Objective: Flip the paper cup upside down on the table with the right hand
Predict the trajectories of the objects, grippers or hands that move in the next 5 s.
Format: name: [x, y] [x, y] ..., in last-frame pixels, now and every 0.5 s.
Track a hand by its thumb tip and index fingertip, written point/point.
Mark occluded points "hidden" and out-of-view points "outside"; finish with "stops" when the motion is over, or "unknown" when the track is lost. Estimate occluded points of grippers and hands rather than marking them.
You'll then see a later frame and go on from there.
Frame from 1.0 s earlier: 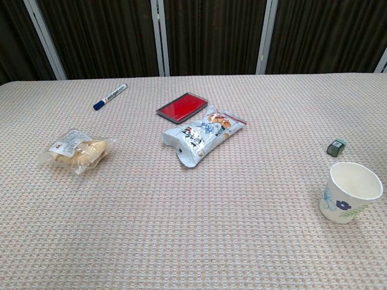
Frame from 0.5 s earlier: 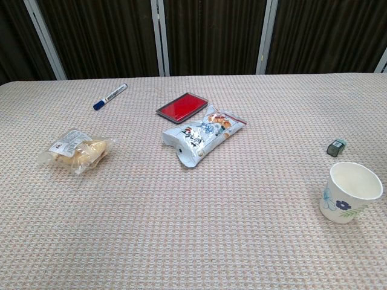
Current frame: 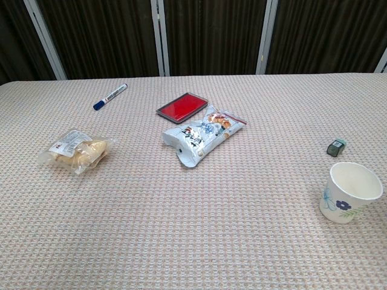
white floral paper cup: [348, 193] [348, 193] [348, 193] [345, 190] [337, 182] [309, 165] [307, 159] [317, 151] [319, 152] [317, 152] [311, 144]
right robot hand: outside [386, 197]/[361, 137] [381, 210]/[346, 154] [365, 202]/[335, 154] [348, 188]/[328, 156] [315, 165]/[304, 142] [315, 161]/[309, 138] [324, 163]/[314, 118] [304, 166]/[294, 136] [299, 168]/[290, 140] [290, 156]/[283, 133]

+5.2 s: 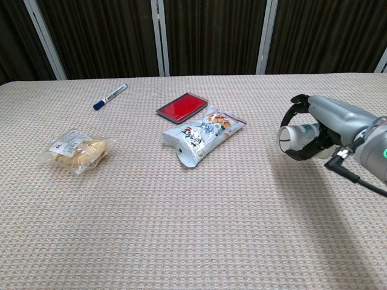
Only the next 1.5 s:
white floral paper cup: [308, 141] [285, 155] [303, 161] [300, 156]
right robot hand: [286, 152]/[281, 130] [270, 146]/[270, 128] [299, 151]/[299, 134] [342, 149]/[340, 126]

